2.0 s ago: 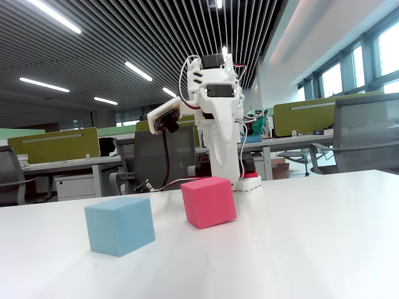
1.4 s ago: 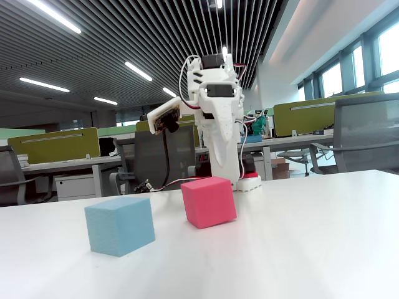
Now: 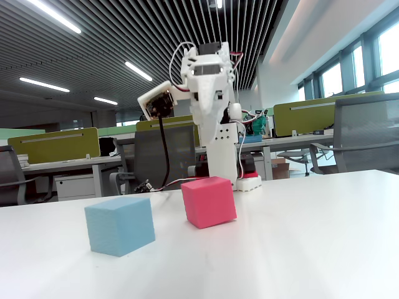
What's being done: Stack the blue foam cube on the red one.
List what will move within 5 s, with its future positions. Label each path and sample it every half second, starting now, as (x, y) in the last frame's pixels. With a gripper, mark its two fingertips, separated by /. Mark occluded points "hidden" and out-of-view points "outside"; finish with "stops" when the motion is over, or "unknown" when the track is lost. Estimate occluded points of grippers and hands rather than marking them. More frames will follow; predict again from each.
blue foam cube: (120, 226) (120, 226) (120, 226) (119, 226) (119, 227) (119, 228) (123, 173) (165, 102) (198, 138) (196, 162) (198, 163)
white robot gripper: (205, 115)/(208, 143) (115, 82)/(147, 114) (64, 133)/(126, 153) (64, 190)/(135, 188) (79, 217)/(140, 204) (91, 221)/(141, 204) (97, 163)/(145, 154) (146, 87)/(181, 88) (186, 126)/(204, 125) (184, 152)/(206, 148) (187, 153)/(208, 149)

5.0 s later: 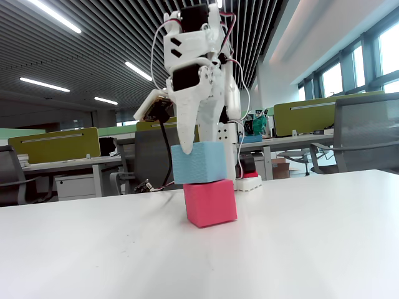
white robot gripper: (187, 153)/(208, 149) (180, 148)/(205, 148) (180, 124)/(206, 135) (216, 105)/(227, 125) (230, 128)/(234, 151) (235, 144)/(236, 165) (235, 141)/(236, 163) stops

